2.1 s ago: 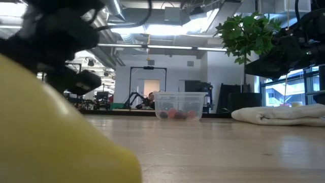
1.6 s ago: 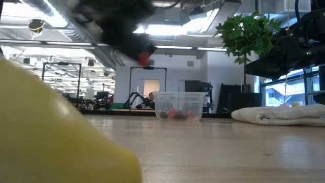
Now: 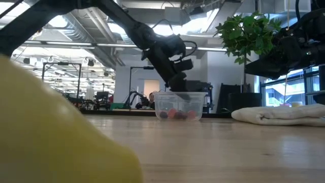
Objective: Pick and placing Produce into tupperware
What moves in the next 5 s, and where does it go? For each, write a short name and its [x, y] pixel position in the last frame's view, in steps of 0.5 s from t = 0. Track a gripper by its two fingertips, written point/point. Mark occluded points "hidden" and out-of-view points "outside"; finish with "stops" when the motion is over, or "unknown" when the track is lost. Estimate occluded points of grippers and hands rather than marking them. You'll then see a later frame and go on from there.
robot's left gripper: [189, 101]/[190, 101] [189, 101]/[190, 101] [189, 101]/[190, 101] [189, 101]/[189, 101] [189, 100]/[189, 100] [182, 70]/[183, 70] [137, 31]/[134, 28] [117, 9]/[112, 4] [84, 30]/[80, 26] [57, 59]/[52, 57] [37, 88]/[30, 86]

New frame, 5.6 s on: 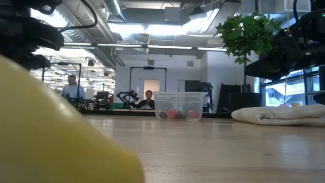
dark cherry with stem: hidden hidden hidden hidden hidden hidden hidden hidden [160, 17] [170, 35] [176, 64]
robot's left gripper: [16, 91]/[10, 90] [18, 91]/[12, 91] [20, 93]/[6, 92] [13, 105]/[0, 106] [7, 117]/outside [8, 119]/[5, 119] outside [64, 105]/[64, 105] [158, 18]/[158, 18] [175, 27]/[175, 27] [180, 57]/[180, 57]

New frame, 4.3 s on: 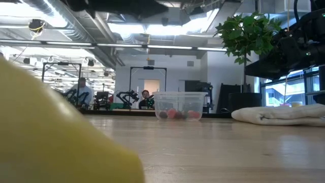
dark cherry with stem: [165, 21] [176, 55] [175, 76] [173, 91] [173, 97] [173, 102] [175, 106] [177, 110] stops
robot's left gripper: [168, 10]/[168, 10] [180, 45]/[180, 45] [178, 68]/[178, 68] [178, 85]/[178, 85] [178, 90]/[178, 90] [178, 91]/[178, 91] [178, 91]/[178, 91] [178, 87]/[180, 87] [182, 57]/[184, 57] [161, 48]/[161, 48] [136, 48]/[135, 48]

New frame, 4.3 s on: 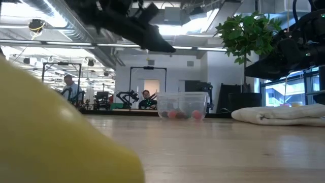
robot's left gripper: [174, 51]/[175, 51] [146, 41]/[146, 41] [126, 54]/[121, 50] [99, 47]/[87, 27] [51, 72]/[21, 54] outside outside outside outside [2, 125]/outside [120, 74]/[117, 74]

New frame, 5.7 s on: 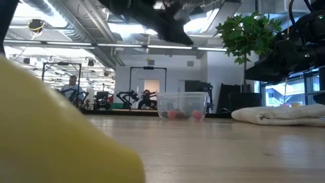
robot's left gripper: [190, 44]/[193, 44] [192, 84]/[195, 84] [188, 95]/[192, 95] [185, 99]/[188, 99] [185, 98]/[189, 99] [184, 98]/[189, 99] [190, 91]/[194, 91] [185, 65]/[186, 66] [128, 57]/[128, 58] [71, 73]/[63, 71] [3, 84]/outside

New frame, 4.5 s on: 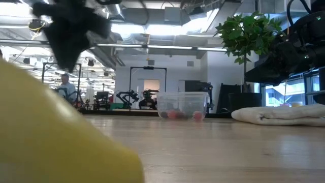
robot's left gripper: [71, 73]/[63, 71] [3, 84]/outside outside outside outside outside [8, 104]/[1, 102] [152, 42]/[152, 40] [177, 39]/[179, 38] [180, 94]/[181, 94] [172, 104]/[173, 104]

